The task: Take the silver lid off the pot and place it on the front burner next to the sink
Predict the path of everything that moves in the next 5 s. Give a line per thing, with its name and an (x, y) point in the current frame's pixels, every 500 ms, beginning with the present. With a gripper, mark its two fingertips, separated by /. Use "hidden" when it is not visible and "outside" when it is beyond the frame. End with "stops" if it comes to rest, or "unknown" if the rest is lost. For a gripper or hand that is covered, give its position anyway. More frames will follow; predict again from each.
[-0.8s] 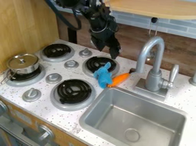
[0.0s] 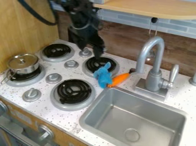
silver pot lid: (23, 62) (23, 62) (23, 62) (23, 62) (23, 62) (23, 62) (23, 62) (23, 62) (22, 62) (19, 55) (21, 50)
black robot gripper: (82, 50)/(97, 58) (39, 47)/(55, 53) (22, 47)/(38, 51) (14, 50)/(29, 52) (13, 54)/(28, 56) (13, 57)/(28, 59) (14, 60)/(27, 61) (16, 61)/(26, 61) (18, 62)/(24, 62) (16, 55)/(21, 55) (17, 50)/(22, 50)

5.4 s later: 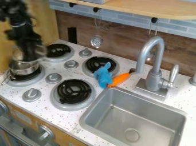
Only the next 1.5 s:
silver pot lid: (30, 54) (72, 67) (81, 82) (81, 90)
black robot gripper: (27, 54)/(31, 54) (69, 66)/(74, 67) (77, 81)/(83, 83) (78, 90)/(84, 91)

